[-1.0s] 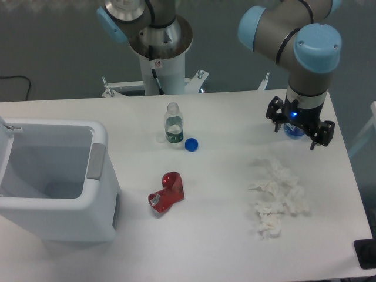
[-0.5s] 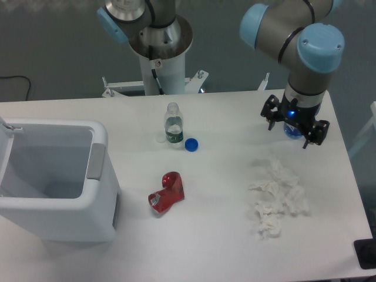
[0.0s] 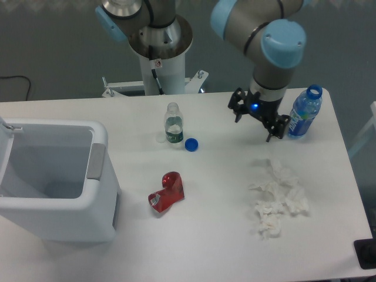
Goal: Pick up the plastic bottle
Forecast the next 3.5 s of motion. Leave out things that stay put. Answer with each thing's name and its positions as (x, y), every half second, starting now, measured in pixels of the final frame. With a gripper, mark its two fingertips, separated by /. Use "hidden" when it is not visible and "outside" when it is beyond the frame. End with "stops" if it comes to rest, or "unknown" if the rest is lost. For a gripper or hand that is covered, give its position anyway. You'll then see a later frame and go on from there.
small clear plastic bottle with green label: (174, 125) (174, 125) (174, 125) (174, 125) (174, 125) (185, 130) (200, 138) (214, 145)
gripper: (266, 137)/(237, 120) (234, 118)/(205, 100) (197, 111)/(169, 92) (185, 114)/(160, 95) (185, 119)/(164, 103) (181, 116)/(172, 109) (184, 116)/(179, 113) (210, 129)/(208, 127)

